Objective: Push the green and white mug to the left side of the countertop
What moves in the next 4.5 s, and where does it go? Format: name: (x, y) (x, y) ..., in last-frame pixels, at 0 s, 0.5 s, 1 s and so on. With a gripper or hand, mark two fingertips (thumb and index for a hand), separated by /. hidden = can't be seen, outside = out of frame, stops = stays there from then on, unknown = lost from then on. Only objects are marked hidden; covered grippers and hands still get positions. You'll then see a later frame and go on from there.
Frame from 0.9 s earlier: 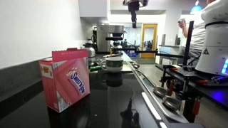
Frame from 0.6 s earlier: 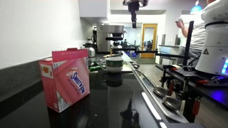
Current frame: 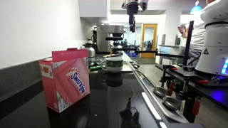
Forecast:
green and white mug: (113, 65) (113, 65) (113, 65) (113, 65) (113, 65) (113, 65) (114, 67) (117, 71) (120, 73) (123, 74)
human hand: (182, 26)/(178, 27) (179, 33)/(176, 34) (177, 37)/(174, 39) (176, 40)/(173, 41) (177, 39)/(174, 41) (178, 39)/(174, 40) (181, 35)/(178, 37) (185, 32)/(183, 33) stops
gripper: (133, 32)/(132, 31) (127, 46)/(124, 47) (125, 50)/(121, 53) (121, 58)/(118, 61) (118, 63)/(117, 65) (117, 63)/(116, 64) (116, 64)/(116, 65) (120, 69)/(120, 70) (123, 70)/(124, 71) (122, 68)/(123, 70)

